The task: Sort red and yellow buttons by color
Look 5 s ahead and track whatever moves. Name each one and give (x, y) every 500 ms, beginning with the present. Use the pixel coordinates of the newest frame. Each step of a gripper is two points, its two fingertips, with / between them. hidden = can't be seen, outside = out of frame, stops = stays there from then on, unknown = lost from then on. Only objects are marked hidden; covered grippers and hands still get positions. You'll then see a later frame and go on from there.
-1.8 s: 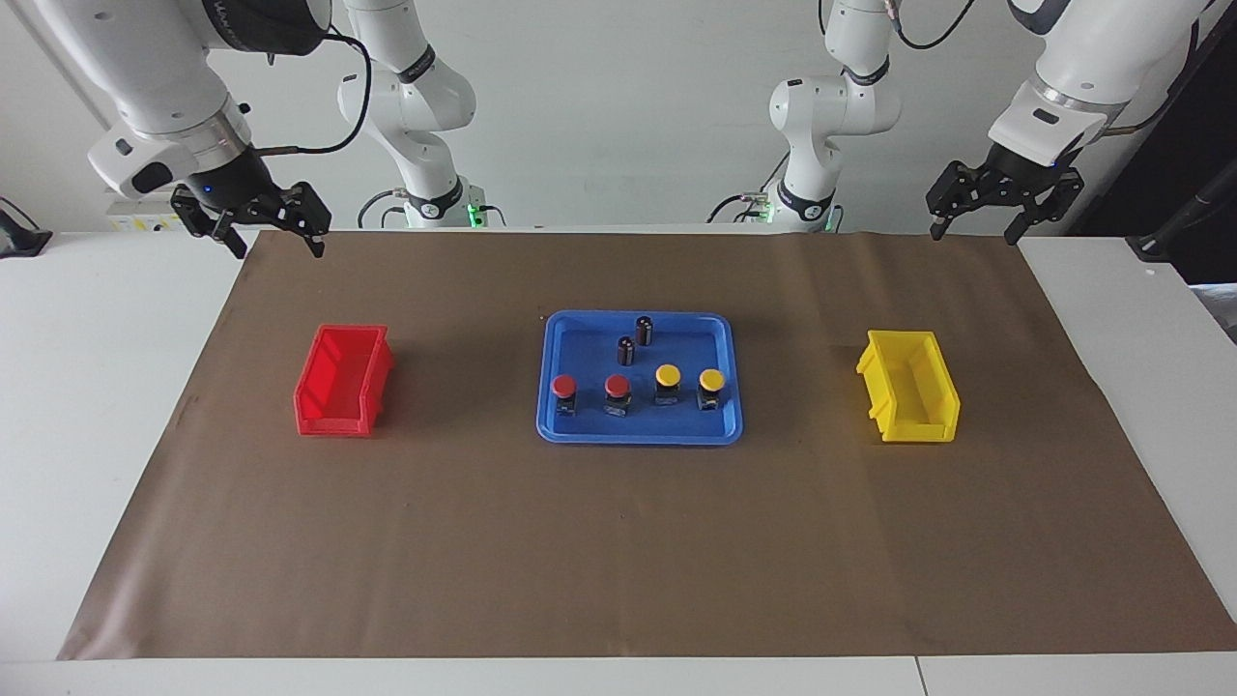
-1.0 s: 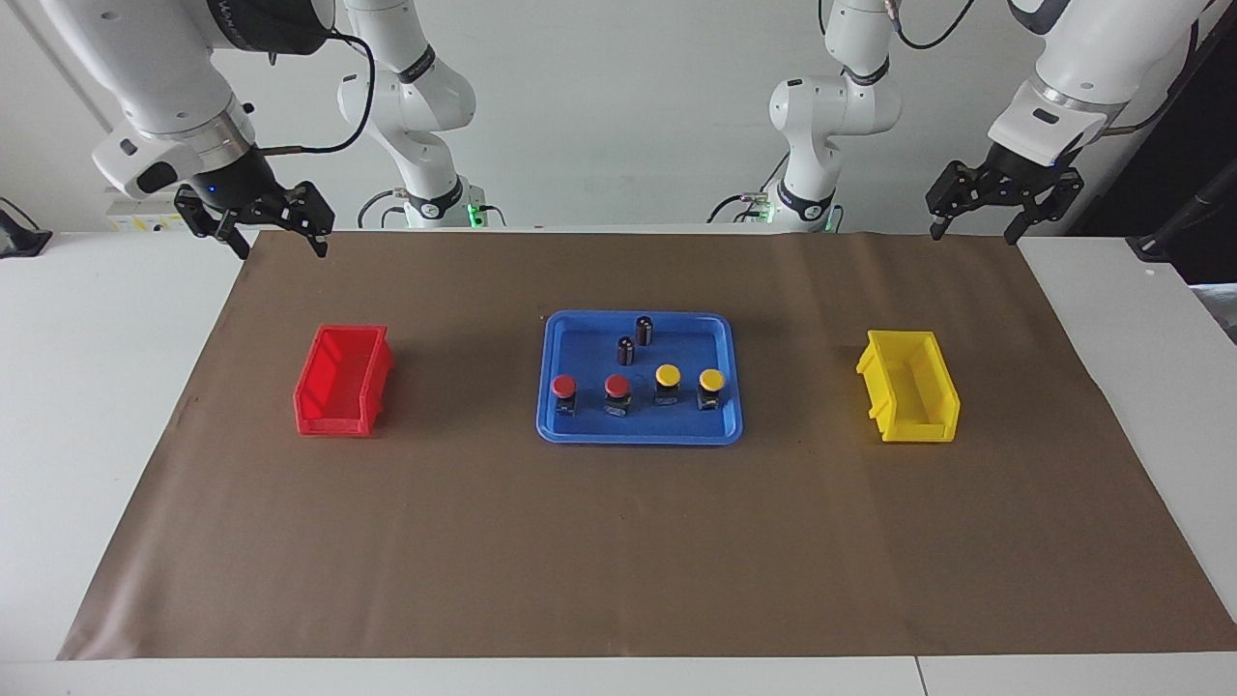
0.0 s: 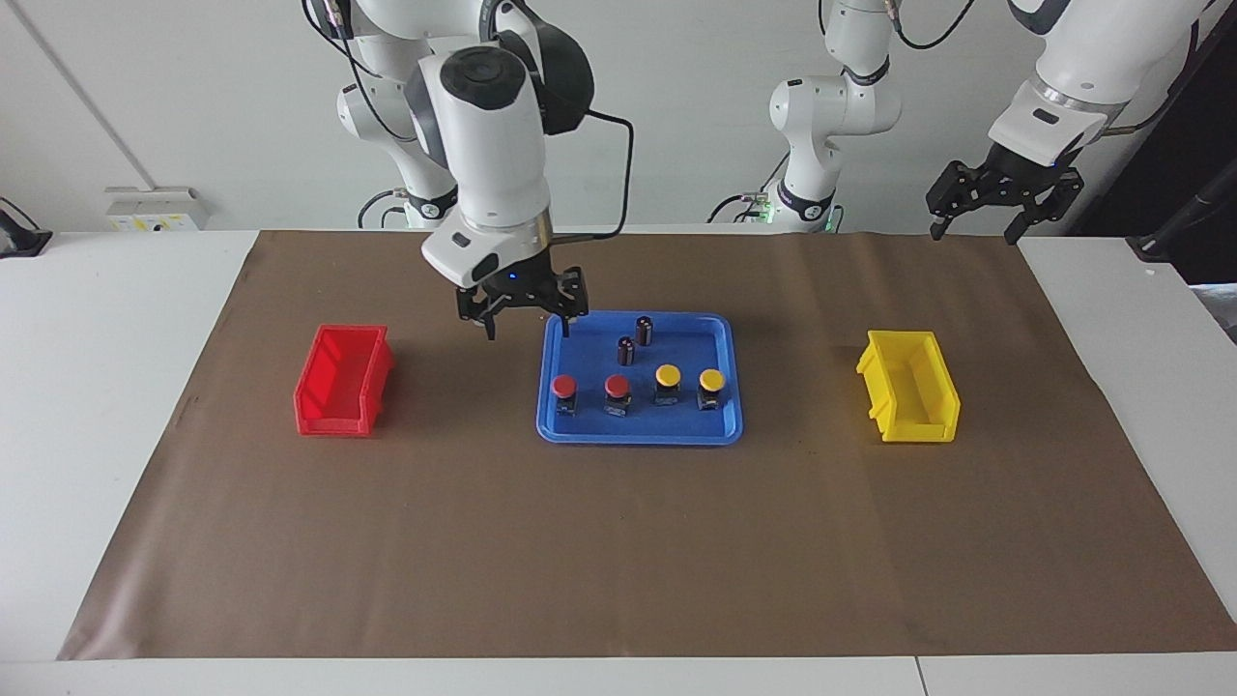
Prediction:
red push button: (564, 394) (564, 394) (564, 394) (564, 394) (470, 362) (380, 344) (335, 345) (345, 352) (350, 356) stops
yellow push button: (709, 389) (709, 389) (709, 389) (709, 389) (709, 389) (709, 389) (709, 389) (721, 379) (818, 359) (923, 353) (914, 360)
robot's left gripper: (940, 235)/(1009, 238) (934, 233)/(1004, 237) (945, 219)/(1017, 222) (943, 215)/(1012, 216) (877, 282)/(932, 277) (732, 361)/(771, 355) (697, 384)/(734, 377) (700, 388)/(722, 384) (787, 336)/(812, 333) (935, 347)/(959, 346) (905, 356)/(926, 355)
robot's right gripper: (492, 334)/(560, 333) (538, 381)/(596, 380) (538, 389)/(587, 388) (544, 394)/(577, 393) (519, 373)/(545, 372) (319, 331)/(345, 326) (322, 346)/(347, 340) (330, 353)/(354, 347) (322, 353)/(360, 344) (324, 324)/(387, 309) (563, 349)/(623, 346)

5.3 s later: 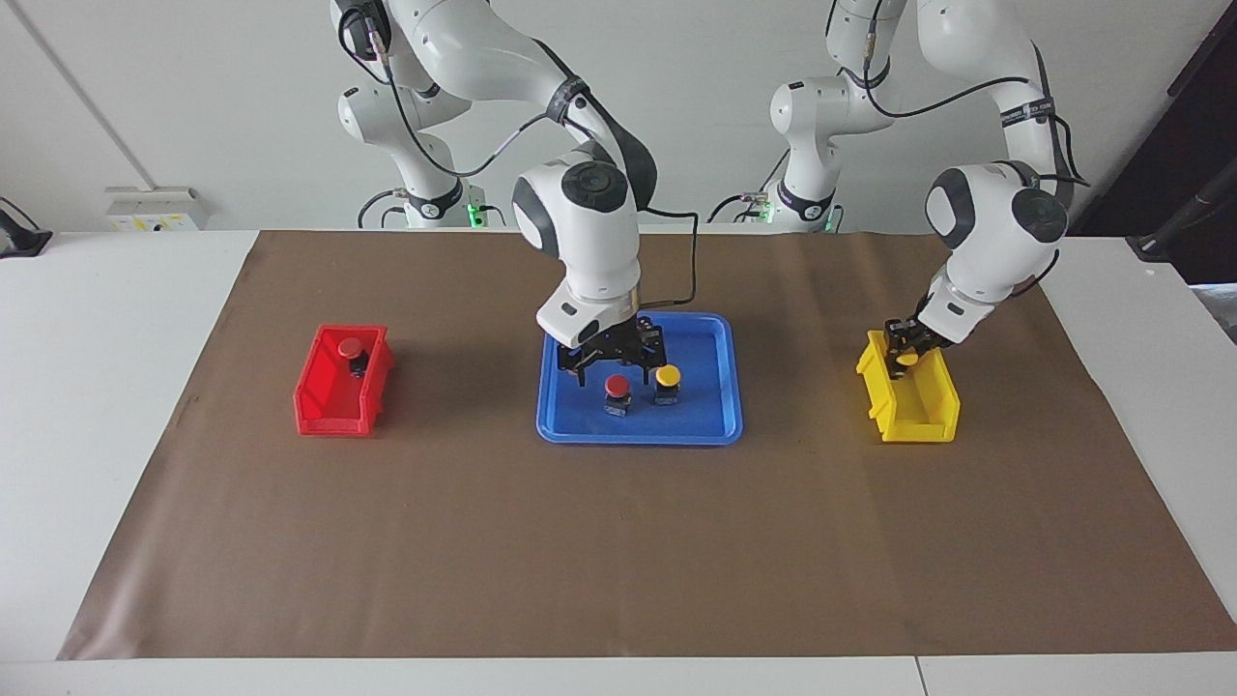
red push button: (617, 394) (617, 394) (617, 394) (607, 392) (519, 373) (356, 362) (328, 368) (334, 381) (339, 391) stops
yellow push button: (667, 383) (667, 383) (667, 383) (667, 383) (667, 383) (667, 383) (667, 383) (709, 375) (798, 366) (930, 376) (930, 385)
robot's left gripper: (894, 359)/(915, 357) (893, 359)/(923, 357) (934, 310)/(994, 310) (946, 256)/(1015, 259) (776, 344)/(835, 341) (660, 380)/(713, 374) (646, 383)/(694, 375) (664, 384)/(686, 379) (809, 363)/(835, 359) (934, 374)/(959, 372) (932, 382)/(955, 379)
robot's right gripper: (584, 385)/(642, 383) (583, 398)/(637, 397) (595, 397)/(642, 395) (606, 397)/(629, 396) (483, 374)/(509, 371) (303, 353)/(331, 346) (315, 371)/(341, 365) (321, 386)/(346, 380) (320, 393)/(354, 385) (283, 367)/(344, 351) (226, 269)/(297, 260)

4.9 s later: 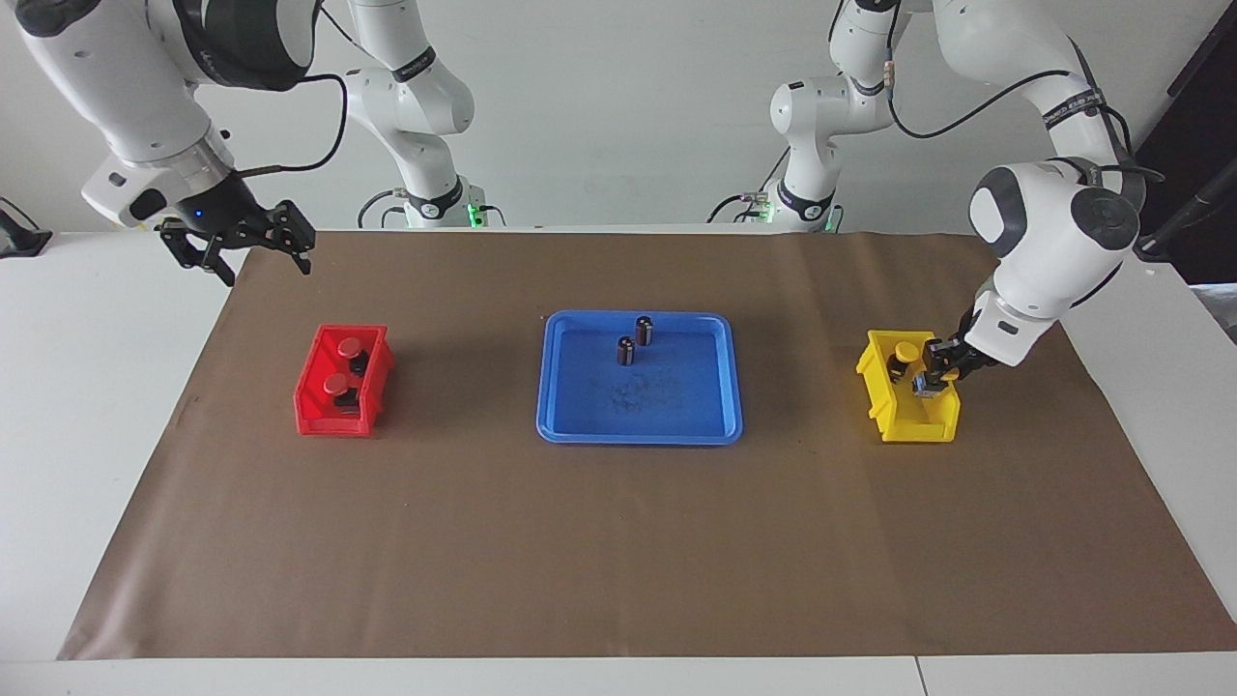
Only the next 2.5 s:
robot's left gripper: (935, 379)/(958, 377) (919, 394)/(941, 391) (911, 402)/(937, 398) (932, 358)/(993, 356) (955, 282)/(1026, 286) (941, 261)/(1014, 268)

